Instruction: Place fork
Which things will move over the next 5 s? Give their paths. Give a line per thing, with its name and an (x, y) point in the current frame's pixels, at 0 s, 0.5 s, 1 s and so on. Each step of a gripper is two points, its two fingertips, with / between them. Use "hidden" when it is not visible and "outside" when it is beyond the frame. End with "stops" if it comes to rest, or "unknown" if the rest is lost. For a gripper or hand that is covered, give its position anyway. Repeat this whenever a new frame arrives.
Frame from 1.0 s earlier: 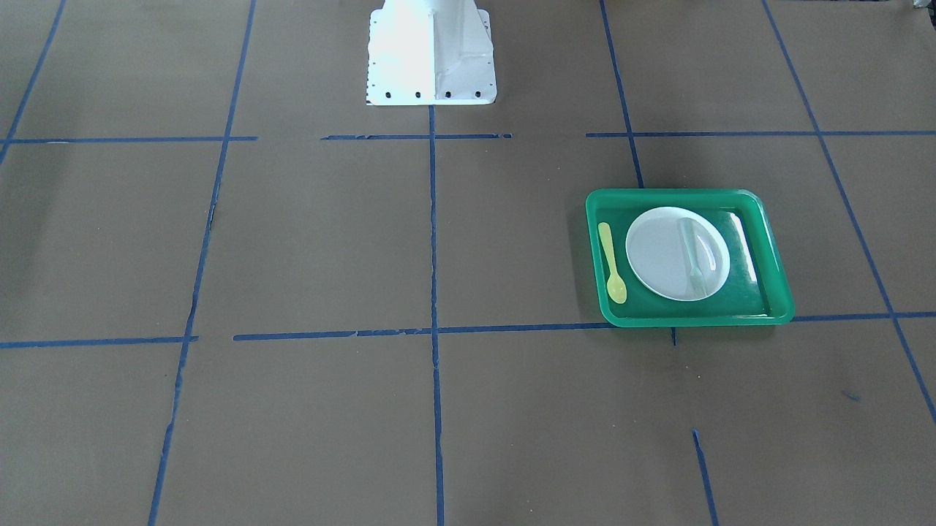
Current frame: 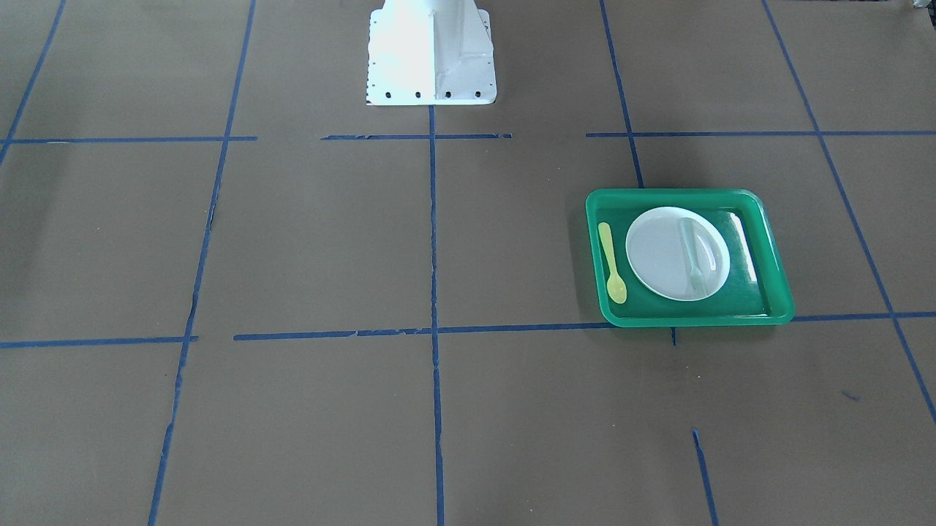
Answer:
pale translucent plastic fork: (692, 253) (692, 253) (692, 253) (692, 253) (692, 253) (692, 254) (693, 257) (711, 259) (725, 261) (735, 262) (745, 264)
robot's left gripper: outside (824, 237)/(773, 227) (739, 259)/(694, 252) (717, 260)/(679, 254) (712, 259)/(678, 253) (708, 258)/(678, 253) (696, 255)/(685, 254) (713, 255)/(709, 254) (764, 264)/(759, 263) (766, 267)/(762, 267) (759, 266)/(754, 266)

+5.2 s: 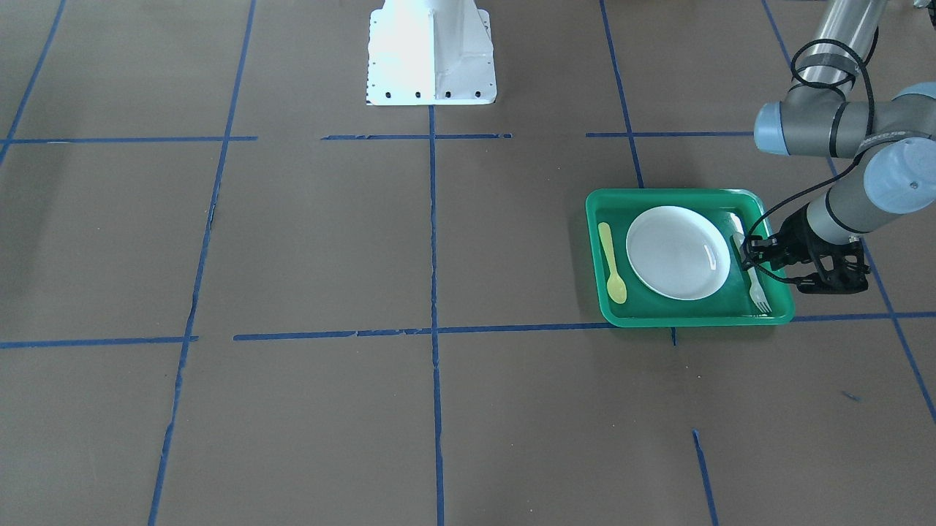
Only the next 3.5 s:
robot's left gripper: (765, 266)/(747, 266) (832, 266)/(781, 258) outside/(920, 246) outside outside stops

